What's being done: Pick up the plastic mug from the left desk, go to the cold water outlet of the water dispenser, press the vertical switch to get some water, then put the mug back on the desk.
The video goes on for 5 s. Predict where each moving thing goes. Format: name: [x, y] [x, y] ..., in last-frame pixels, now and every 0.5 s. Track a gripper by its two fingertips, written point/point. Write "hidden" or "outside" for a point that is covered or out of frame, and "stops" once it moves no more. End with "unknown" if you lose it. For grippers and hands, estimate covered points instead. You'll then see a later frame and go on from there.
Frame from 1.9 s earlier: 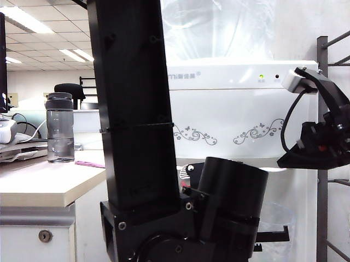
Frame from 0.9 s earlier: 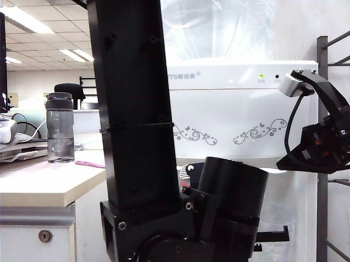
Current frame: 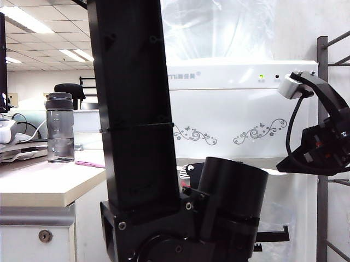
robot's right gripper: [277, 170]/[277, 170] [277, 172]/[277, 172] [272, 176]/[272, 176] [276, 182]/[276, 182] [284, 199]/[284, 199] [285, 179]/[285, 179] [285, 147]/[285, 147] [278, 163]/[278, 163] [273, 166]/[273, 166] [274, 171]/[274, 171] [274, 171]/[274, 171]

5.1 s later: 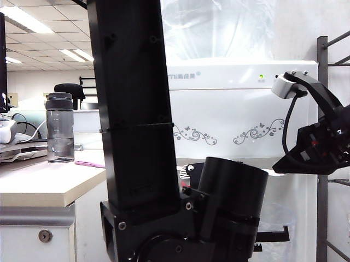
robot's right gripper: [274, 172]/[274, 172] [274, 173]/[274, 173] [274, 173]/[274, 173] [276, 183]/[276, 183] stops

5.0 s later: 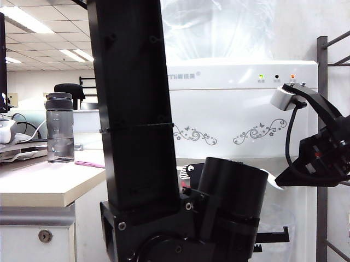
clear plastic mug: [266, 237] [266, 237] [266, 238] [266, 238] [267, 241] [269, 250] [281, 256] [286, 236] [288, 217] [287, 221] [284, 226]
white lever of the blue tap: [268, 177] [268, 177] [268, 175] [269, 169] stops
robot's left gripper: [221, 228]/[224, 228] [221, 228]/[224, 228] [221, 228]/[224, 228] [221, 228]/[224, 228] [222, 229]/[225, 229] [224, 239]/[227, 239] [232, 243]/[235, 244] [239, 216]/[242, 216] [242, 196]/[245, 196] [241, 200]/[244, 200] [233, 207]/[236, 207]
robot's right gripper: [276, 184]/[276, 184] [276, 184]/[276, 184] [276, 182]/[276, 182] [274, 146]/[274, 146] [275, 119]/[275, 119] [275, 118]/[275, 118] [277, 114]/[277, 114] [279, 96]/[279, 96] [282, 55]/[282, 55] [282, 29]/[282, 29] [282, 24]/[282, 24]

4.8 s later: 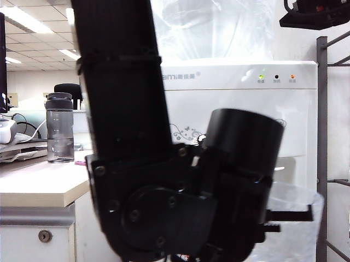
clear plastic mug: [285, 229] [282, 223] [288, 209] [294, 189] [297, 160] [290, 119] [286, 95] [286, 71] [277, 33] [244, 3] [195, 0]
robot's left gripper: [237, 208]/[240, 208] [233, 204]/[236, 204] [237, 193]/[240, 193] [246, 168]/[249, 168] [248, 149]/[251, 148] [243, 114]/[246, 113] [238, 97]/[241, 97] [238, 75]/[241, 74] [224, 34]/[228, 33] outside outside
robot's right gripper: [282, 24]/[282, 24] [281, 24]/[282, 24] [282, 23]/[282, 23] [283, 23]/[283, 23] [289, 23]/[289, 23] [303, 17]/[303, 17] outside outside outside outside outside

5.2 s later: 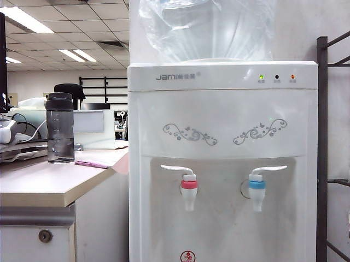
clear plastic mug: [178, 0] hidden [82, 0] [74, 10] [67, 42] [59, 100] [55, 132] [53, 150] [50, 152] [48, 153] [53, 153]
robot's left gripper: outside outside outside [47, 2]/[50, 2] [37, 30]/[39, 30] [28, 86]/[31, 86] [21, 128]/[24, 128] [15, 151]/[18, 150] [12, 153]/[15, 152] outside/[25, 148] outside/[33, 144]

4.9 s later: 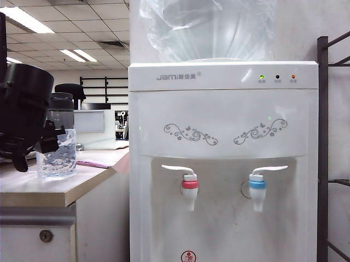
robot's left gripper: outside/[32, 144] outside/[32, 145] [8, 117]/[8, 117] [57, 69]/[60, 68] [59, 1]/[62, 1] outside outside outside outside stops

